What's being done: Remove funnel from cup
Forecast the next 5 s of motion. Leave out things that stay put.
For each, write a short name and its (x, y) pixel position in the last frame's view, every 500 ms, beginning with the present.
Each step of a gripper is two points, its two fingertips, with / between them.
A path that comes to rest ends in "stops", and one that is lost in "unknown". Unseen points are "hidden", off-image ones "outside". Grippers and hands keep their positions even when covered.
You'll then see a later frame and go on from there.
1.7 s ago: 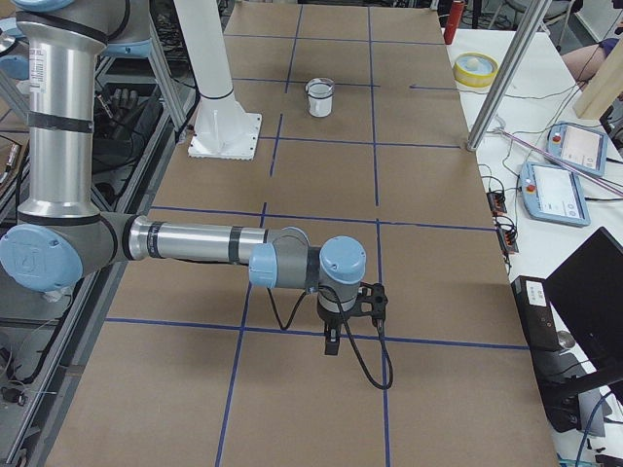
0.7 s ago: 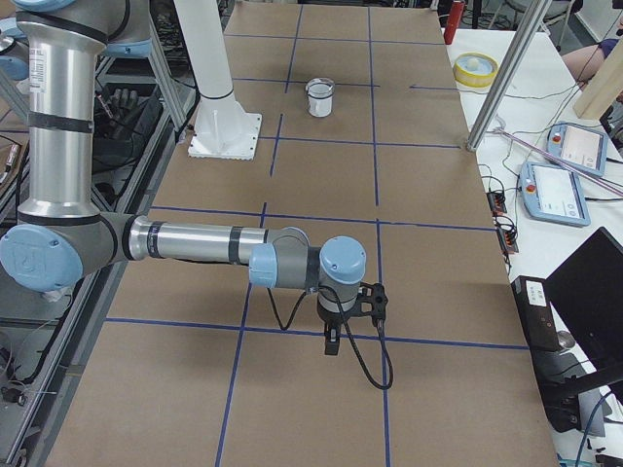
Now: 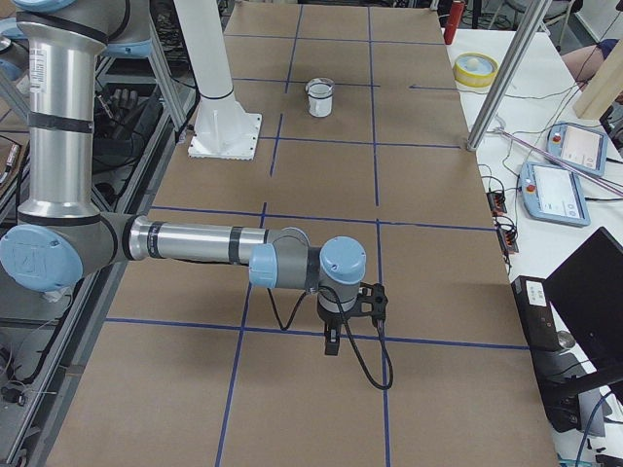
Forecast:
clear glass funnel: (321, 89) (321, 89) (321, 89) (321, 89) (321, 89) (321, 89) (321, 89) (334, 83) (353, 74) (372, 65) (391, 81)
robot's left gripper: (353, 3)/(358, 9) (349, 36)/(360, 41) (333, 61)/(346, 70) (329, 79)/(343, 89) (326, 86)/(338, 95) (325, 94)/(333, 100) (327, 98)/(328, 98) (323, 86)/(324, 86) (343, 70)/(344, 71) (381, 63)/(382, 63) (401, 79)/(402, 79)

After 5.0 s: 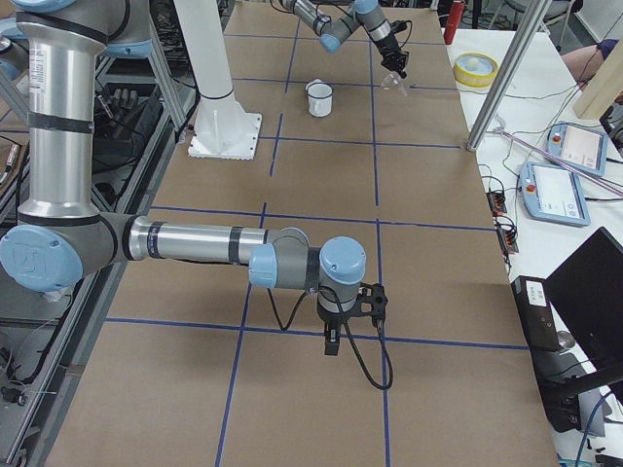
clear glass funnel: (392, 83) (394, 89) (395, 95) stops
robot's left gripper: (401, 80)/(402, 80) (402, 88)/(403, 88) (402, 93)/(403, 92) (403, 94)/(404, 93) (401, 94)/(402, 94) (399, 94)/(401, 94) (393, 94)/(404, 90) (379, 86)/(391, 83) (354, 72)/(365, 75) (327, 77)/(336, 85) (316, 80)/(324, 89)

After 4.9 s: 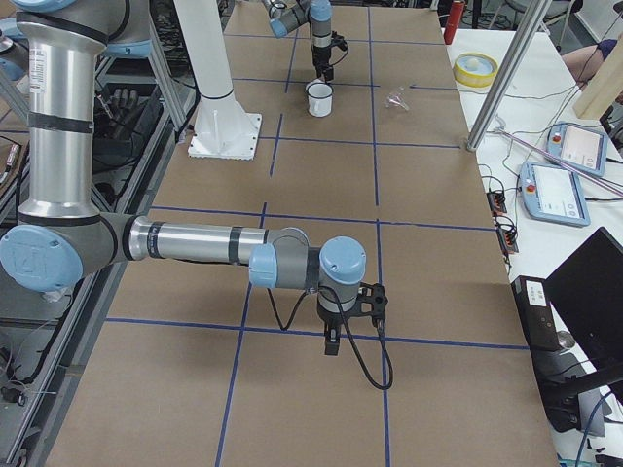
white lid with knob: (317, 87) (317, 87) (317, 87) (318, 87) (319, 83) (320, 68) (323, 70) (326, 76) (323, 81) stops
robot's left gripper: (317, 81)/(325, 89) (312, 75)/(319, 85) (313, 80)/(320, 89) (314, 83)/(320, 91) (315, 82)/(318, 85) (315, 63)/(319, 67) (324, 65)/(328, 69) (321, 73)/(325, 77) (320, 78)/(324, 82) stops

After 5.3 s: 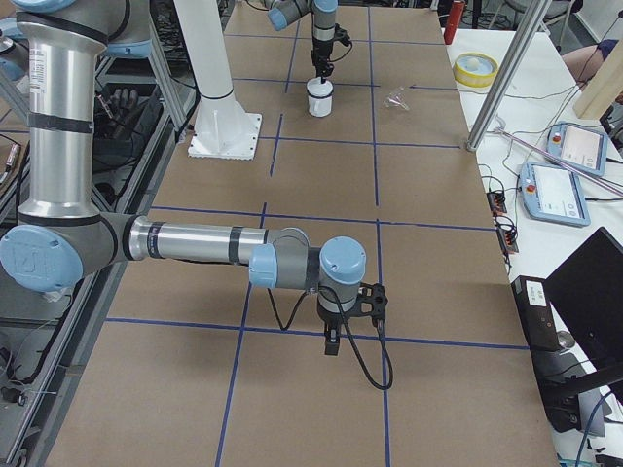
robot's left gripper: (317, 82)/(321, 86) (316, 82)/(320, 86) (317, 82)/(321, 86) (317, 82)/(321, 87) (316, 81)/(322, 87) (325, 68)/(330, 77) (351, 22)/(352, 32) outside outside outside outside

